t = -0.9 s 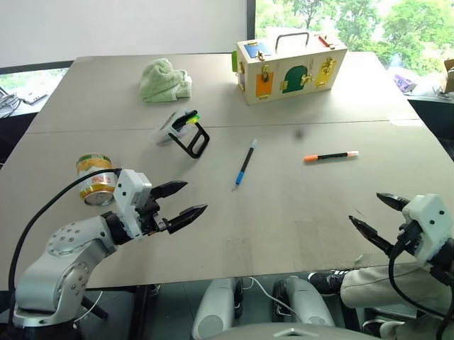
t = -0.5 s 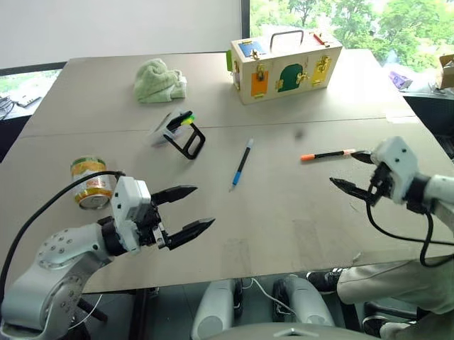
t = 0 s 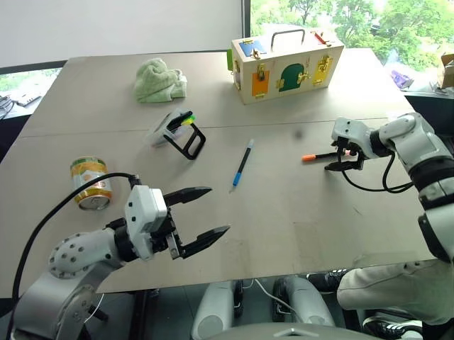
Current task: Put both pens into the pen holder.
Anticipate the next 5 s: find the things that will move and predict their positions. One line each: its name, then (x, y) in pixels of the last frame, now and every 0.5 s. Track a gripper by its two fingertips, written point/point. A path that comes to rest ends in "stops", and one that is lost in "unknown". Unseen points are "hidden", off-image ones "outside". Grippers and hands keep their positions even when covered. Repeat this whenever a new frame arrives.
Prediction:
black pen with orange cap: (329, 155) (338, 162) (275, 172) (266, 175) (226, 92) (198, 99) (181, 126) hidden hidden (182, 132) hidden
black pen with blue cap: (245, 163) (245, 163) (245, 163) (245, 163) (245, 163) (245, 163) (245, 163) (248, 163) (251, 162) (257, 163) (263, 108)
left gripper: (212, 189)/(231, 226) (216, 184)/(238, 220) (250, 155)/(269, 162) (261, 163)/(267, 166) (223, 82)/(232, 87) (199, 90)/(208, 95) (184, 108)/(196, 112) (211, 128)/(233, 133) (239, 148)/(269, 154) (253, 158)/(266, 160) (262, 99)/(268, 103)
right gripper: (331, 144)/(324, 168) (336, 159)/(332, 164) (272, 168)/(269, 174) (263, 171)/(260, 177) (288, 137)/(272, 165) (291, 128)/(272, 165) (289, 127)/(270, 169) (308, 143)/(288, 182) (327, 158)/(305, 195) (336, 165)/(313, 204) (330, 147)/(303, 185)

